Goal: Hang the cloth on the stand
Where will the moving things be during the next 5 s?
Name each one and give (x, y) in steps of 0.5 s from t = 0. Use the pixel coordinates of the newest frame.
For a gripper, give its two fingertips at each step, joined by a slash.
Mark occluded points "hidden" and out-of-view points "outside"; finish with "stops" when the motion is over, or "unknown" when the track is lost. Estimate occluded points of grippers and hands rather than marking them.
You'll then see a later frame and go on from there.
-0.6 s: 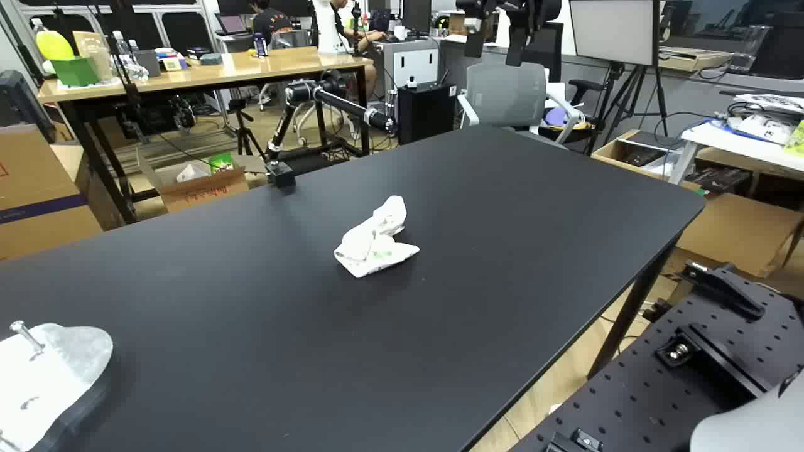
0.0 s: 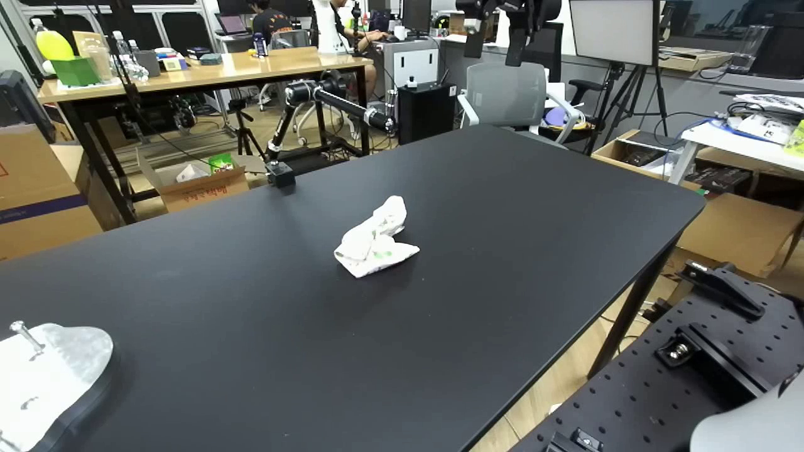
white patterned cloth: (376, 242) (376, 242) (376, 242) (376, 242) (376, 242) (376, 242) (378, 242) (384, 240) (381, 241) (365, 232) (363, 178)
gripper: (510, 66)/(474, 59) (503, 75)/(464, 72) (463, 141)/(419, 152) (438, 184)/(395, 199) (416, 199)/(371, 212) (404, 217)/(359, 230) (391, 226)/(368, 233) (380, 221)/(379, 221) (390, 203)/(388, 204) (346, 220)/(345, 220) (359, 153)/(357, 153)

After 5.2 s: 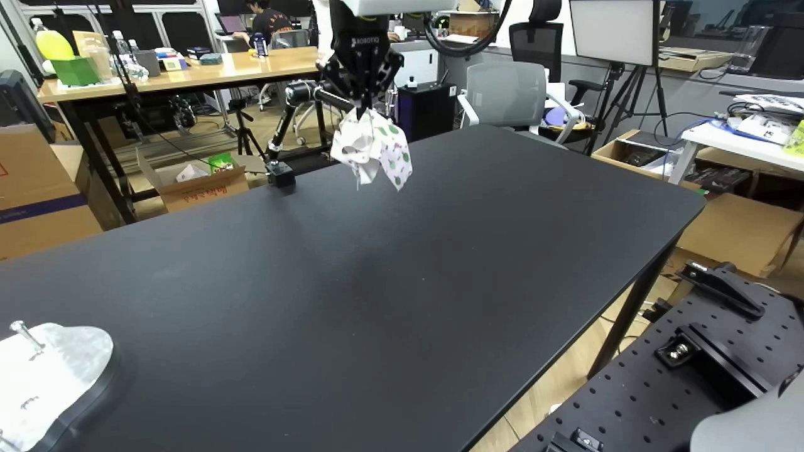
white patterned cloth: (372, 146) (371, 80) (377, 77) (385, 79) (392, 82) (383, 100) (376, 107) stops
gripper: (365, 121)/(363, 122) (366, 44)/(364, 45) outside (389, 17)/(388, 18) (383, 54)/(381, 55) (371, 72)/(369, 72) (352, 88)/(351, 88) (353, 93)/(351, 94) (365, 85)/(343, 92) (374, 62)/(334, 79) (368, 43)/(331, 64)

